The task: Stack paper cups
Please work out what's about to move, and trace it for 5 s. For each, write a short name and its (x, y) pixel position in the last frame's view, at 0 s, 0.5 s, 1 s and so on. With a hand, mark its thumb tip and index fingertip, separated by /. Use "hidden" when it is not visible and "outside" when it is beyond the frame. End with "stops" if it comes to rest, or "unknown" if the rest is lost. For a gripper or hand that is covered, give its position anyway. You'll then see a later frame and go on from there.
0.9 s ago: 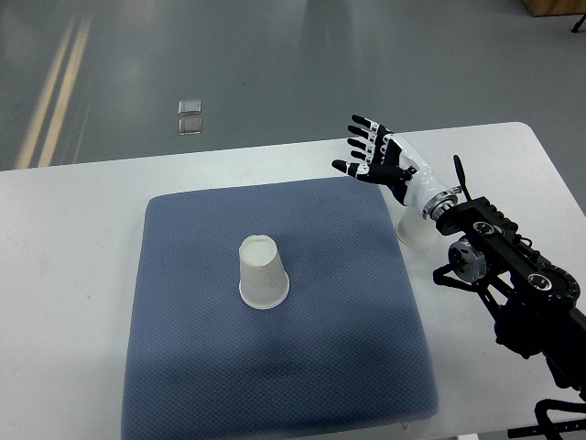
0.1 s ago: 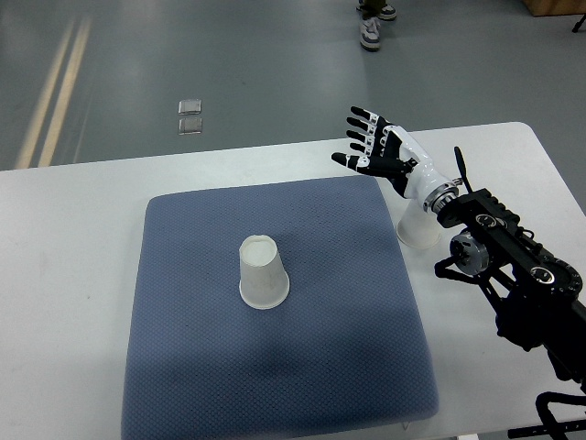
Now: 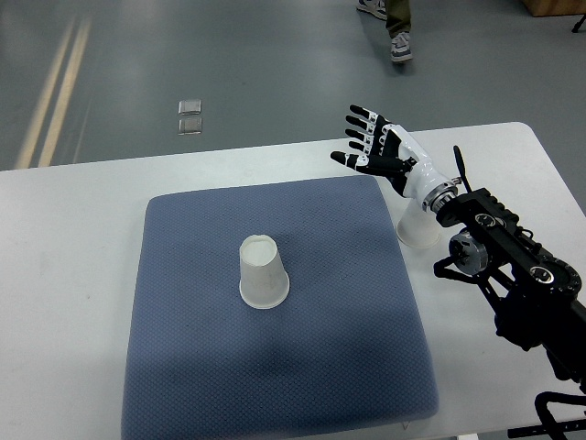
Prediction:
white paper cup: (421, 217) (421, 217) (421, 217) (421, 217) (421, 217) (421, 217) (421, 217) (421, 217) (421, 217) (422, 217) (418, 194)
right robot hand: (331, 155)/(351, 107) (330, 153)/(349, 105) (338, 155)/(353, 104) (387, 170)/(375, 109) (422, 192)/(389, 130) (434, 216)/(394, 161) (440, 220)/(402, 170) (438, 219)/(405, 179) (437, 218)/(407, 188) (434, 215)/(408, 189) (431, 192)/(408, 166)

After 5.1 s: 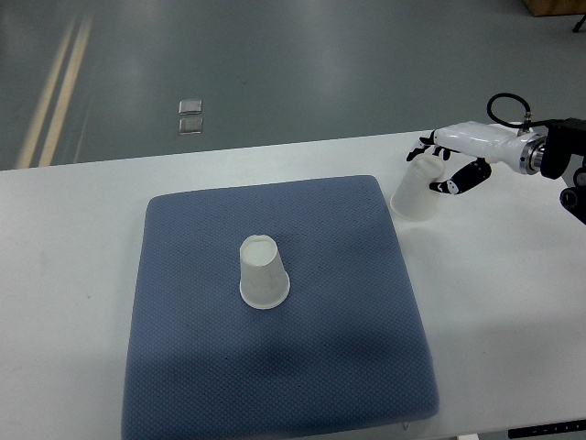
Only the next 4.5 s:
white paper cup: (418, 188) (334, 142) (248, 217) (250, 223) (252, 229) (257, 239) (261, 254) (258, 263) stops
right robot hand: (430, 186)/(407, 159) (356, 139)/(318, 109) (269, 208)/(218, 187) (267, 215)/(219, 196) (266, 223)/(220, 205) (269, 234)/(224, 218) (272, 251)/(220, 230) (269, 245)/(205, 203) (288, 189)/(249, 132) (340, 121)/(362, 71)

